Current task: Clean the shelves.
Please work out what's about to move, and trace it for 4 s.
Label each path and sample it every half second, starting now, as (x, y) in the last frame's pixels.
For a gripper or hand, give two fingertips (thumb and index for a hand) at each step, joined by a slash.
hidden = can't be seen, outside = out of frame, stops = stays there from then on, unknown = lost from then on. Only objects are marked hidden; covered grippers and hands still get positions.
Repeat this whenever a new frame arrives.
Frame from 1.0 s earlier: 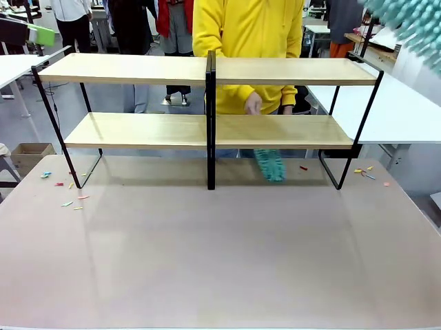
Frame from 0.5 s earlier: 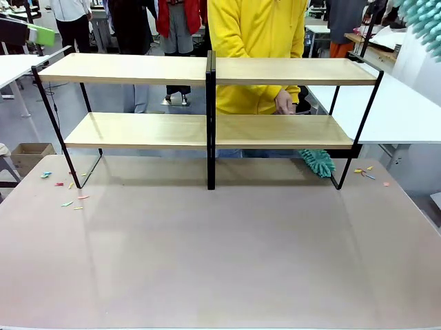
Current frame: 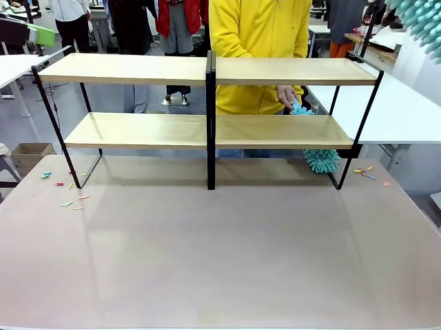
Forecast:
turquoise microfiber duster: (434, 25) (434, 25) (369, 112) (316, 203) (309, 219) (306, 243) (305, 250) stops
teal microfiber duster: (309, 135) (278, 125) hidden hidden hidden hidden hidden hidden hidden
left gripper: (53, 39)/(54, 36) (53, 39)/(54, 36) (79, 117)/(81, 113) (95, 152)/(96, 148) (99, 173)/(100, 169) stops
right gripper: outside outside (420, 173)/(418, 167) (362, 232)/(364, 225) (348, 241)/(351, 236) (360, 240)/(358, 235) outside outside outside
hand on the left: (294, 102)/(291, 109) (260, 102)/(256, 107) outside (200, 153)/(196, 157) (198, 153)/(193, 156) (203, 153)/(199, 157) (209, 152)/(205, 156) (214, 152)/(210, 156) (219, 151)/(216, 155)
hand on the right: outside (291, 122)/(294, 130) (284, 144)/(286, 149) (278, 152)/(281, 157) (277, 153)/(282, 158) (279, 153)/(282, 158) (281, 153)/(285, 158) (284, 153)/(288, 158) (287, 153)/(292, 158)

